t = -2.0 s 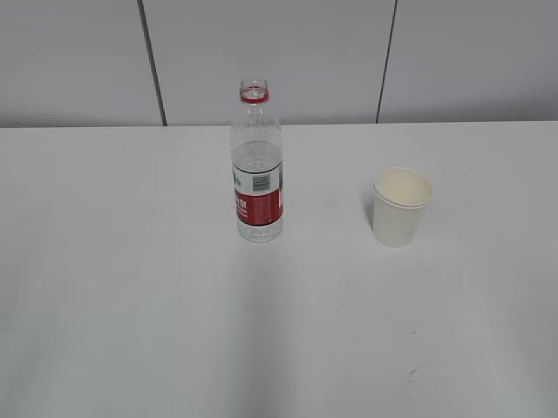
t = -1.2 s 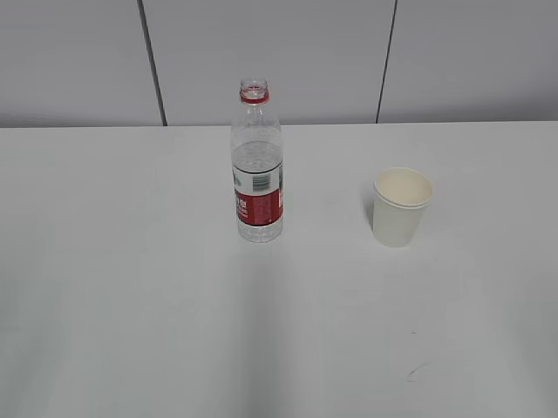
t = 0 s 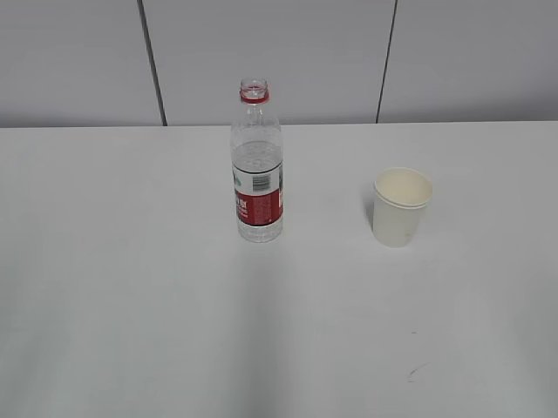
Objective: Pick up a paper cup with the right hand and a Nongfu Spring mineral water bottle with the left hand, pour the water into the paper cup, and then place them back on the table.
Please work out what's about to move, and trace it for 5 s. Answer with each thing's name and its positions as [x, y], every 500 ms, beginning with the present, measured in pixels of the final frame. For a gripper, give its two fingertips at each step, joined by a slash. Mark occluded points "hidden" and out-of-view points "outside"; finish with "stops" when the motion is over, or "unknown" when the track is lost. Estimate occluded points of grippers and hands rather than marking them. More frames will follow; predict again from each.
robot's left gripper: outside outside outside outside outside [6, 97]/[48, 103] [77, 138]/[115, 145] [116, 169]/[150, 181] [137, 181]/[167, 193] [140, 182]/[171, 195] [147, 184]/[177, 197]
robot's right gripper: outside outside outside outside outside [555, 132]/outside [484, 160]/[536, 143] [430, 207]/[472, 189] [407, 233]/[445, 218] [391, 232]/[425, 216] [378, 216]/[411, 198]

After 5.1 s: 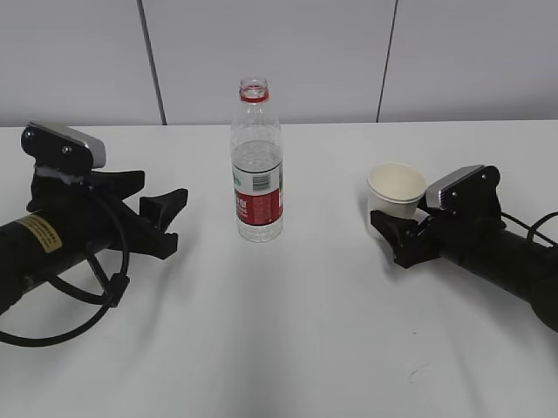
clear water bottle with red label: [257, 165] [257, 165] [257, 165] [257, 165] [257, 165] [257, 165] [259, 165] [255, 160] [250, 140] [245, 123] [242, 120]
white paper cup: [395, 201] [389, 203] [383, 207] [383, 207] [383, 207] [382, 208] [378, 209] [370, 199] [358, 203] [330, 201] [328, 201]
robot's left gripper: [149, 183]/[178, 196] [158, 183]/[189, 199] [189, 178]/[221, 199] [225, 175]/[254, 195] [238, 173]/[266, 191] [252, 182]/[278, 200] [255, 187]/[274, 201] [244, 179]/[262, 195] [236, 153]/[253, 172] [223, 139]/[238, 162] [219, 130]/[231, 155]
robot's right gripper: [377, 216]/[409, 198] [375, 218]/[400, 202] [370, 222]/[394, 205] [370, 222]/[394, 204] [370, 222]/[394, 204] [370, 222]/[394, 204] [366, 226]/[389, 207] [359, 215]/[380, 195] [351, 217]/[372, 195] [323, 213]/[343, 191] [321, 216]/[340, 194]

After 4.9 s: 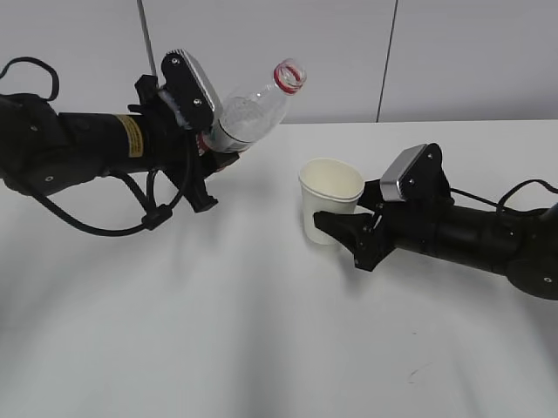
clear water bottle with red label: [242, 119] [242, 127] [242, 135] [242, 141] [239, 148] [237, 154] [238, 148] [240, 142] [241, 137] stops
white paper cup: [329, 200] [324, 204] [319, 212] [313, 221] [309, 225] [305, 229] [305, 228] [305, 228] [305, 228] [303, 233] [302, 236]
robot's left gripper: [219, 129]/[232, 154] [217, 128]/[226, 155] [219, 128]/[225, 156] [220, 128]/[223, 156] [217, 132]/[217, 160] [215, 132]/[213, 160] [212, 117]/[210, 146] [217, 105]/[213, 134] [218, 102]/[215, 131] [220, 99]/[216, 127] [220, 98]/[216, 126]
robot's right gripper: [321, 216]/[340, 193] [315, 221]/[334, 197] [313, 226]/[331, 202] [308, 237]/[324, 210] [302, 245]/[315, 217] [301, 247]/[314, 219] [302, 250]/[314, 221] [302, 245]/[314, 217] [302, 245]/[314, 217] [301, 251]/[312, 222] [300, 254]/[311, 224]

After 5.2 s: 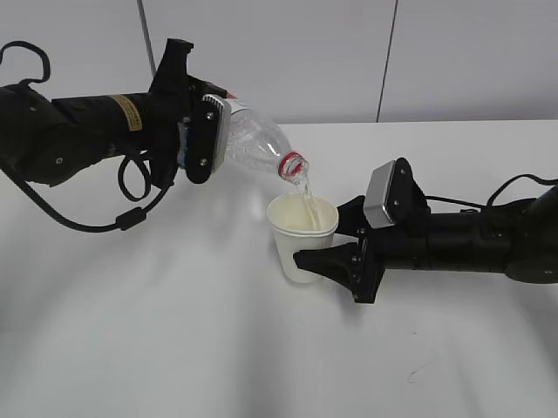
clear water bottle with red label: [242, 132] [243, 132] [243, 132] [239, 118] [234, 99] [229, 81] [214, 101] [230, 142] [251, 176] [253, 185] [251, 189]
white paper cup: [302, 237] [302, 237] [302, 238] [309, 220] [319, 196] [329, 172] [344, 153] [351, 165] [353, 183] [351, 188] [351, 190]
robot's left gripper: [221, 98]/[216, 126] [222, 95]/[217, 124] [222, 95]/[217, 123] [220, 93]/[216, 121] [211, 91]/[213, 121] [206, 93]/[224, 116] [201, 128]/[223, 144] [228, 170]/[248, 183] [249, 200]/[266, 215] [250, 202]/[268, 219] [230, 216]/[254, 238]
robot's right gripper: [300, 254]/[311, 224] [300, 254]/[311, 224] [300, 255]/[311, 225] [301, 255]/[311, 225] [305, 231]/[319, 203] [315, 190]/[336, 168] [335, 164]/[360, 147] [343, 165]/[369, 150] [342, 196]/[367, 182] [338, 201]/[367, 183] [341, 218]/[375, 199]

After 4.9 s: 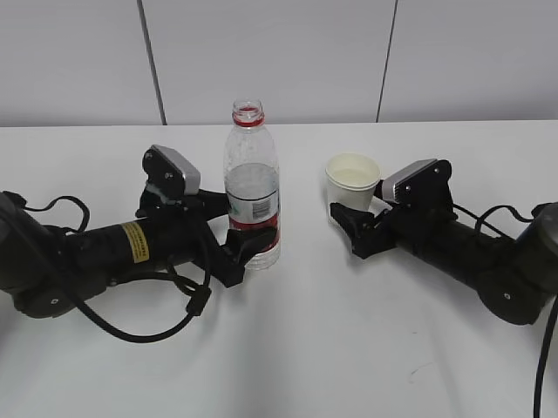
robot's left gripper: [242, 208]/[266, 231] [180, 211]/[206, 230] [100, 185]/[133, 197] [48, 190]/[86, 198] [34, 190]/[72, 193] [21, 190]/[60, 194] outside/[24, 194] outside/[2, 179] outside outside outside
robot's right gripper: [338, 208]/[371, 188] [365, 228]/[401, 213] [413, 209]/[454, 201] [446, 180]/[490, 175] [444, 183]/[486, 178] [445, 200]/[488, 196] [457, 160]/[501, 154] [471, 168]/[516, 161] [504, 204]/[554, 195] [553, 265]/outside outside

